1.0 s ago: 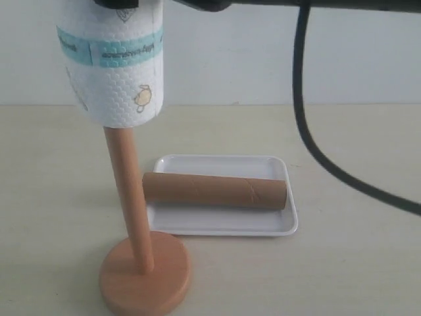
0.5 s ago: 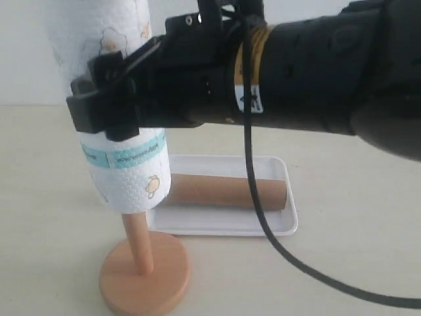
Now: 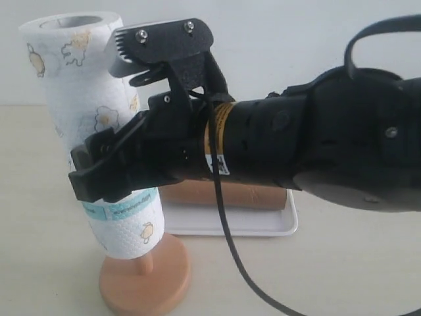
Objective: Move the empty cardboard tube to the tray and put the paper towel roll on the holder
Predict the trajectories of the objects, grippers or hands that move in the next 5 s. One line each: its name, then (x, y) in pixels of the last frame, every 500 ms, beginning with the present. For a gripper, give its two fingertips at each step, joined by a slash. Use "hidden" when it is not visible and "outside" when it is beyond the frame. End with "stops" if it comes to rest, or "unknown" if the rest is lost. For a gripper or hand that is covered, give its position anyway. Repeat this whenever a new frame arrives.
printed white paper towel roll: (101, 132) (106, 165) (120, 186) (124, 189) (129, 191) (131, 194) stops
robot's right gripper: (76, 159)/(136, 131) (86, 196)/(140, 165) (107, 220)/(155, 181) (114, 223)/(160, 182) (119, 224)/(164, 184) (122, 237)/(183, 182) (132, 202)/(200, 148) (169, 133)/(252, 85) (169, 116)/(254, 73) (232, 109)/(235, 108) (233, 110)/(236, 108)

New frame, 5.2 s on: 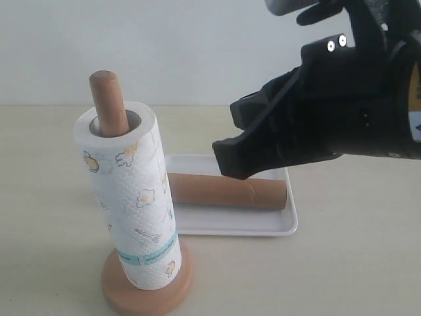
robot's right gripper: (234, 112)/(238, 110) (271, 267)/(274, 264) (334, 237)/(336, 234) outside outside outside outside stops

